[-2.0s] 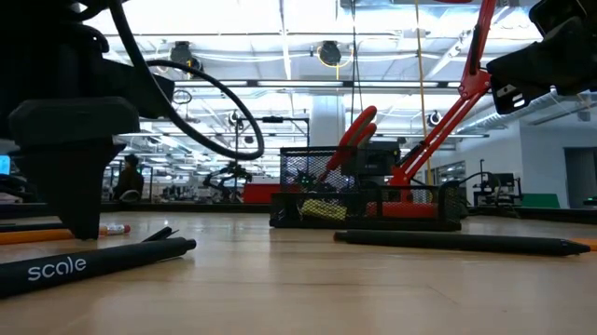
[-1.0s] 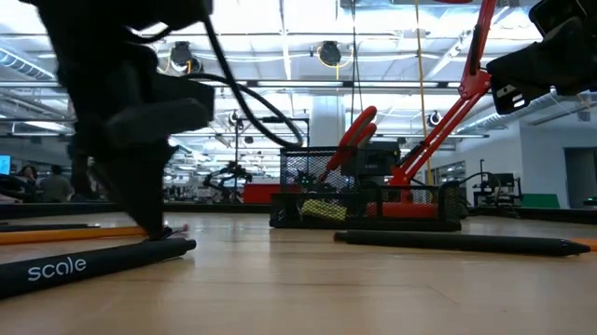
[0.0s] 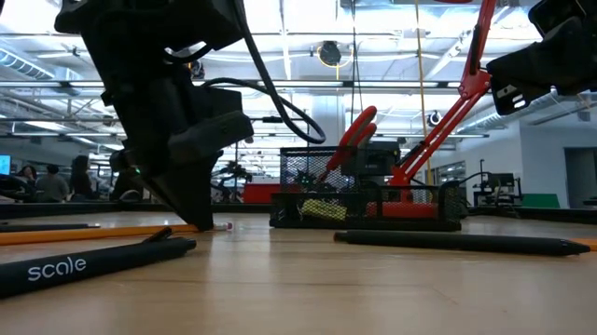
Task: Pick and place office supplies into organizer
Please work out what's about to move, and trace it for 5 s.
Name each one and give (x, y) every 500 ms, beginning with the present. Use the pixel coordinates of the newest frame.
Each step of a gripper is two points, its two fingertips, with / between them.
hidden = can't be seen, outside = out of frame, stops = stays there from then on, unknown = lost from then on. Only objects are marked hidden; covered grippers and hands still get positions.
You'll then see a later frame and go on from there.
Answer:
orange pencil: (110, 233) (110, 233) (110, 233) (110, 233) (110, 233) (110, 233) (113, 233) (122, 233) (161, 205) (245, 137) (317, 75)
robot's left gripper: (204, 243)/(208, 244) (201, 240)/(217, 244) (196, 209)/(208, 208) (194, 229)/(203, 234) (189, 255)/(201, 264) (186, 258)/(195, 268) (183, 264)/(188, 270) (197, 263)/(198, 263) (254, 209)/(255, 209) (333, 85)/(334, 84) (373, 27)/(374, 25)
robot's right gripper: (491, 65)/(491, 65) (491, 67)/(491, 67) (490, 82)/(490, 82) (473, 52)/(473, 52) (474, 73)/(474, 73) (484, 100)/(484, 100) (488, 95)/(488, 95) (489, 96)/(489, 96) (495, 95)/(495, 95) stops

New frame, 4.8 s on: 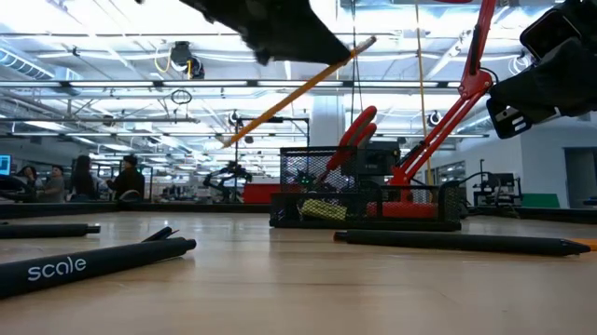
orange pencil: (298, 92) (339, 55) (346, 84) (346, 126) (329, 140) (327, 151) (324, 156) (326, 162) (328, 167) stops
black pen with scale logo: (90, 263) (90, 263) (90, 263) (90, 263) (90, 263) (90, 263) (90, 263) (90, 263) (90, 263) (90, 264) (104, 269)
robot's left gripper: (351, 58)/(353, 56) (372, 5)/(373, 3) (372, 44)/(372, 43) (376, 89)/(376, 88) (353, 101)/(353, 101) (354, 115)/(354, 114) (351, 120)/(352, 119) (346, 83)/(347, 76) (199, 55)/(193, 41) (155, 234)/(154, 234) (301, 142)/(302, 142)
robot's right gripper: (494, 97)/(494, 97) (495, 97)/(495, 97) (495, 102)/(495, 102) (497, 112)/(497, 112) (497, 114)/(497, 114) (487, 104)/(487, 104) (487, 101)/(487, 101) (487, 98)/(487, 98) (483, 62)/(483, 62) (498, 62)/(498, 62) (541, 34)/(541, 34)

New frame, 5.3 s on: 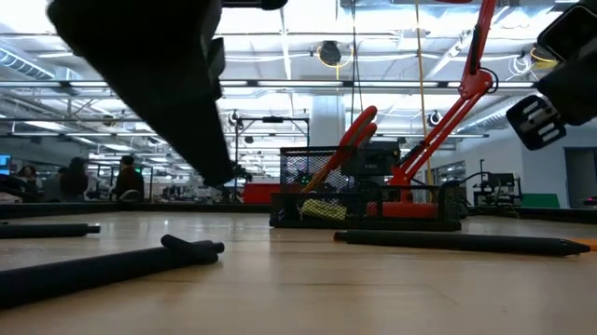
black pen: (47, 230) (47, 230) (47, 230) (47, 230) (47, 230) (47, 230) (47, 230) (47, 230) (47, 230) (57, 229) (154, 171)
robot's left gripper: (230, 180)/(230, 179) (185, 202)/(185, 202) (204, 190)/(204, 190) (419, 97)/(421, 95) (273, 168)/(273, 169) (62, 172)/(59, 174) (29, 169)/(26, 168) (55, 199)/(29, 204) (53, 253)/(41, 260) (61, 259)/(56, 261) (187, 200)/(185, 199)
robot's right gripper: (542, 94)/(542, 94) (543, 73)/(543, 73) (525, 34)/(525, 34) (516, 55)/(516, 55) (504, 87)/(504, 87) (511, 108)/(511, 108) (511, 102)/(511, 102) (500, 104)/(496, 106) (501, 107)/(497, 109) (504, 107)/(500, 109) (504, 104)/(501, 106)

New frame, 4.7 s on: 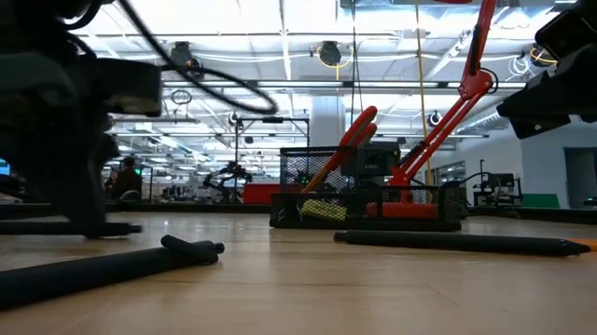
black pen: (63, 228) (215, 133) (310, 90) (320, 124) (329, 158) (328, 161) (319, 173) stops
robot's left gripper: (91, 253)/(89, 254) (249, 161)/(248, 159) (342, 38)/(342, 36) (335, 78)/(335, 77) (349, 130)/(350, 129) (349, 132)/(349, 129) (320, 101)/(320, 92) (136, 130)/(124, 124) (1, 206)/outside outside outside
robot's right gripper: (505, 105)/(501, 107) (503, 103)/(500, 105) (502, 102)/(500, 103) (497, 102)/(495, 103) (487, 103)/(485, 104) (487, 102)/(485, 103) (487, 100)/(485, 101) (490, 97)/(488, 98) (509, 90)/(506, 92) (509, 94)/(506, 95) (509, 100)/(506, 101)

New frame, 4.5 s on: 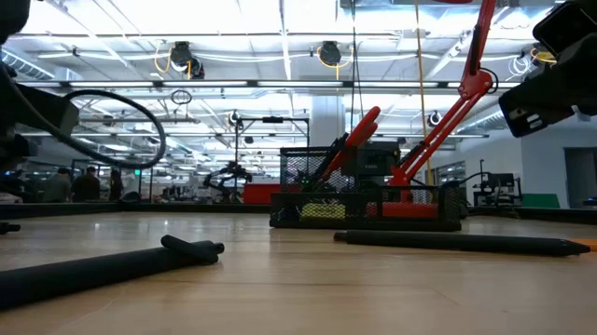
black pen: (7, 227) (19, 227) (31, 226) (43, 226) (171, 129) (248, 98) (291, 110) (335, 123) (335, 136) (328, 150) (327, 158)
robot's left gripper: outside outside outside (36, 234)/(32, 234) (201, 129)/(200, 127) (275, 47)/(274, 44) (315, 48)/(314, 45) (351, 102)/(351, 100) (352, 116)/(351, 115) (346, 131)/(345, 130) (345, 137)/(344, 136)
robot's right gripper: (509, 94)/(506, 95) (509, 100)/(506, 101) (510, 103)/(507, 105) (505, 104)/(503, 106) (498, 109)/(495, 110) (498, 109)/(495, 110) (496, 102)/(493, 104) stops

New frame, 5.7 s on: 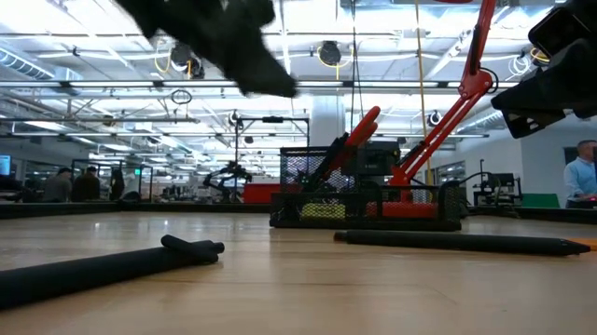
black pen with scale logo: (104, 269) (104, 269) (104, 269) (91, 263) (60, 267) hidden (28, 250) (32, 251) stops
robot's left gripper: (303, 96)/(302, 88) outside (186, 155)/(185, 154) (103, 323)/(99, 325) (105, 313)/(103, 313) (62, 294)/(60, 294) outside outside outside outside outside
robot's right gripper: (497, 98)/(495, 100) (496, 93)/(494, 95) (494, 80)/(492, 82) (502, 80)/(499, 82) (502, 82)/(500, 84) (503, 82)/(500, 84) (503, 84)/(500, 86) (503, 84)/(500, 86) (502, 81)/(499, 83) (502, 81)/(499, 83) (505, 84)/(502, 86)

